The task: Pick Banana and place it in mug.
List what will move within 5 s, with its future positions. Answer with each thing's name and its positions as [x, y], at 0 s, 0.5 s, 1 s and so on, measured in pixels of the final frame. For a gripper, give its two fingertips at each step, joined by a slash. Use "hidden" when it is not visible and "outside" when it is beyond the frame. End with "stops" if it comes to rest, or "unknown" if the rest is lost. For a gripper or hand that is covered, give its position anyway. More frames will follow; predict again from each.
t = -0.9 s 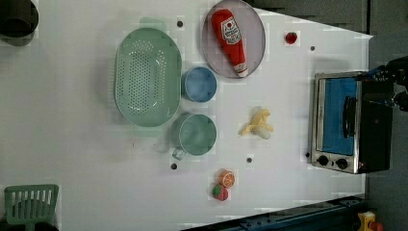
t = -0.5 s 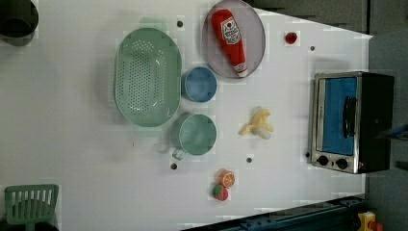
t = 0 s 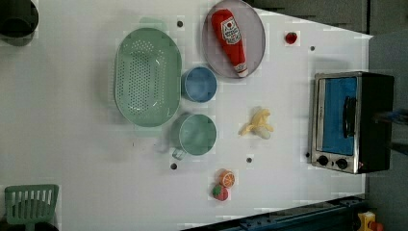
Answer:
peeled toy banana: [258, 124] [258, 124] [258, 124] [260, 125] [268, 127] [275, 130] [294, 131] [338, 131] [356, 145] [276, 153] [220, 150]
black robot gripper: [374, 117]/[390, 146] [294, 118]/[313, 134] [271, 124]/[289, 128] [262, 123]/[275, 126] [267, 124]/[277, 127] [272, 126]/[279, 127] [289, 124]/[294, 126] [335, 121]/[341, 123] [352, 133]/[357, 135] [271, 142]/[276, 144] [218, 138]/[222, 141]

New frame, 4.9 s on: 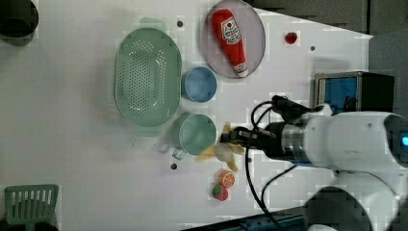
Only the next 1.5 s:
peeled toy banana: [222, 149] [212, 152] [201, 152] [194, 137]
black robot gripper: [221, 137]/[225, 140] [208, 141]/[213, 143] [198, 144]/[204, 146] [206, 129]/[221, 133]

